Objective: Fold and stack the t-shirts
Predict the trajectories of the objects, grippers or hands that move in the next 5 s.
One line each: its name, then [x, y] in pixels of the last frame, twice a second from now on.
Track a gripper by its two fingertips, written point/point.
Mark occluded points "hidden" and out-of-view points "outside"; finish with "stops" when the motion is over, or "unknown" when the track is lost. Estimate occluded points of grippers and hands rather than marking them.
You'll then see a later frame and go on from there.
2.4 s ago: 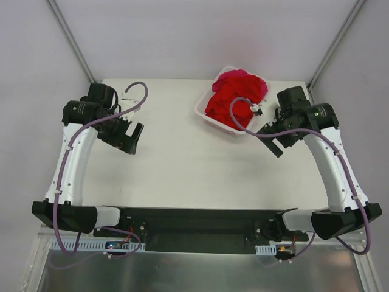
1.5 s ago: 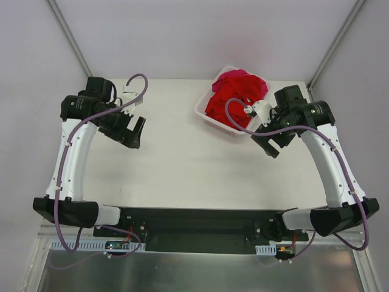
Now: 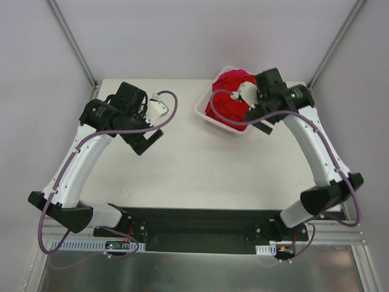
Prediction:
red t-shirt: [235, 102] [235, 102] [235, 102] [233, 107] [229, 116] [225, 125] [207, 134] [207, 140] [203, 156] [201, 161] [201, 161]
robot's left gripper: [129, 129]/[145, 149] [106, 122]/[127, 140] [94, 121]/[116, 138] [88, 119]/[112, 135] [93, 117]/[116, 133] [98, 114]/[121, 130] [97, 115]/[120, 131] [95, 116]/[119, 132] [98, 114]/[120, 130] [96, 113]/[119, 129] [94, 112]/[117, 128]
robot's right gripper: [267, 127]/[280, 106] [248, 111]/[263, 98] [246, 97]/[262, 84] [249, 102]/[250, 101] [247, 70]/[248, 69] [229, 99]/[229, 98] [214, 110]/[214, 109] [211, 110]/[211, 110] [211, 107]/[219, 80] [261, 77]/[278, 60] [260, 107]/[277, 100]

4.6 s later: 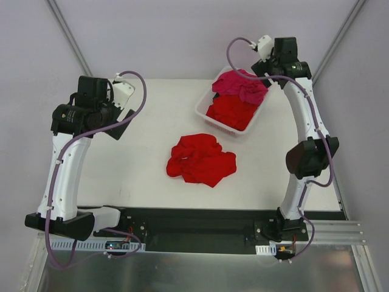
red t-shirt: [201, 161] [201, 161] [201, 161] [201, 161] [201, 162] [202, 168] stops
white plastic basket: [233, 101] [233, 101] [233, 101] [233, 101] [235, 105] [238, 120] [248, 104] [252, 99] stops
pink t-shirt: [239, 86] [239, 86] [239, 86] [239, 86] [237, 89] [225, 105] [233, 90] [237, 86] stops
red t-shirt: [232, 111] [232, 111] [232, 111] [232, 112] [234, 115] [246, 127] [260, 111] [265, 105] [266, 106] [270, 102] [270, 100]
robot's right gripper: [267, 79]/[286, 64] [258, 109]/[276, 103] [255, 125]/[270, 121] [251, 120]/[265, 116] [250, 126]/[263, 120] [266, 121]/[268, 120] [281, 92]/[284, 88] [278, 84]/[290, 67] [241, 114]/[249, 96] [242, 124]/[249, 108] [248, 124]/[251, 114]

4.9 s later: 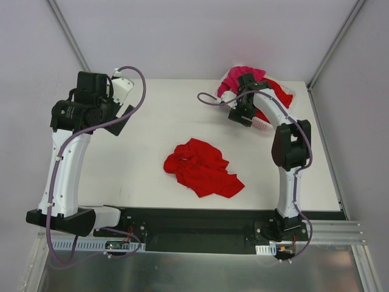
white plastic basket: [255, 99] [254, 97] [268, 95] [281, 94] [281, 94] [281, 94] [282, 93] [282, 91] [282, 91] [283, 91] [287, 91]
pink t-shirt: [239, 84] [235, 86] [250, 87] [263, 88] [263, 88] [263, 88] [263, 87] [263, 85] [264, 85] [266, 85] [270, 85]
red t-shirt: [270, 101] [270, 94] [284, 92] [296, 91] [296, 91] [296, 91] [295, 89] [295, 87] [294, 87] [295, 87] [300, 88]
robot's left gripper: [93, 109]/[117, 125] [95, 108]/[118, 125] [95, 108]/[118, 125] [92, 109]/[116, 125] [92, 112]/[116, 128] [93, 113]/[116, 129] [91, 110]/[115, 126] [90, 111]/[114, 127] [88, 109]/[112, 125] [83, 108]/[108, 124] [84, 106]/[108, 122]
robot's right gripper: [246, 126]/[251, 112] [259, 117]/[259, 115] [287, 113]/[287, 111] [288, 108]/[296, 88] [277, 137]/[295, 128] [275, 125]/[293, 120] [277, 125]/[294, 119] [268, 113]/[284, 102] [245, 89]/[258, 75] [230, 89]/[236, 71] [245, 95]/[246, 78]

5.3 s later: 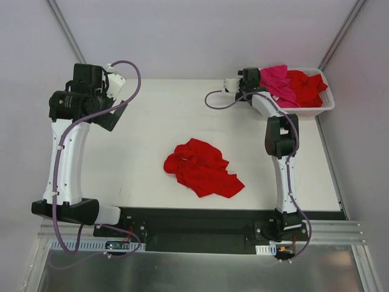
white plastic basket: [294, 92] [287, 93] [282, 95] [282, 95] [283, 95] [289, 93] [294, 92] stops
pink t-shirt: [276, 87] [269, 89] [263, 90] [264, 90] [266, 90] [271, 88] [276, 87] stops
red t-shirt: [306, 89] [300, 90] [295, 92] [295, 92] [297, 92] [302, 90] [306, 89] stops
robot's left gripper: [84, 107]/[108, 122] [83, 101]/[109, 116] [83, 104]/[110, 119] [80, 107]/[107, 121] [83, 106]/[109, 120] [83, 106]/[109, 120] [81, 108]/[108, 121] [78, 109]/[105, 123] [79, 109]/[106, 123] [81, 108]/[108, 122] [92, 107]/[115, 124]
robot's right gripper: [253, 92]/[256, 75] [243, 29]/[268, 8] [238, 93]/[251, 75] [238, 98]/[248, 81] [241, 107]/[248, 90] [250, 104]/[256, 87] [259, 102]/[265, 85] [252, 102]/[258, 85] [238, 104]/[244, 87] [226, 77]/[234, 55] [243, 96]/[253, 71]

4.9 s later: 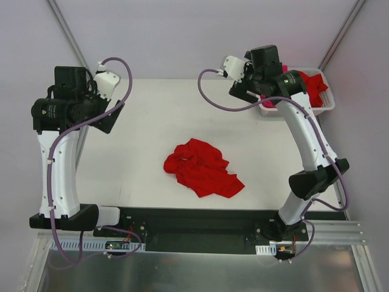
red t-shirt: [202, 169] [202, 169] [202, 169] [202, 169] [201, 167] [188, 145] [148, 118] [176, 156] stops
robot's left gripper: [86, 107]/[112, 123] [115, 121]/[130, 142] [145, 143]/[158, 157] [167, 141]/[179, 153] [173, 155]/[177, 159] [159, 85]/[159, 85] [158, 49]/[158, 49] [181, 44]/[188, 74] [146, 112]/[153, 135] [110, 130]/[126, 146] [85, 124]/[109, 136]
robot's right gripper: [249, 92]/[259, 69] [252, 147]/[257, 124] [253, 152]/[260, 130] [261, 154]/[270, 131] [263, 156]/[272, 134] [261, 156]/[270, 134] [259, 153]/[268, 132] [261, 152]/[270, 131] [253, 144]/[260, 122] [247, 166]/[248, 144] [208, 169]/[207, 148]

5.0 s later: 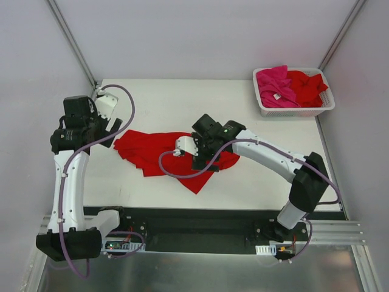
red t-shirt: [176, 156] [174, 155] [173, 154] [175, 153] [181, 151] stops
robot's left gripper: [85, 124]/[109, 136] [85, 132]/[109, 144] [82, 131]/[106, 142] [81, 130]/[106, 142] [79, 128]/[105, 140] [80, 129]/[106, 140] [81, 131]/[106, 142] [79, 129]/[105, 140] [78, 128]/[103, 139] [78, 128]/[104, 139] [75, 132]/[101, 144]
robot's right gripper: [208, 169]/[207, 148] [197, 190]/[196, 172] [191, 181]/[191, 180] [191, 158]/[191, 158] [221, 99]/[222, 92] [217, 120]/[222, 102] [217, 145]/[222, 127] [219, 133]/[219, 115] [221, 114]/[219, 96] [212, 138]/[220, 123] [209, 150]/[217, 139]

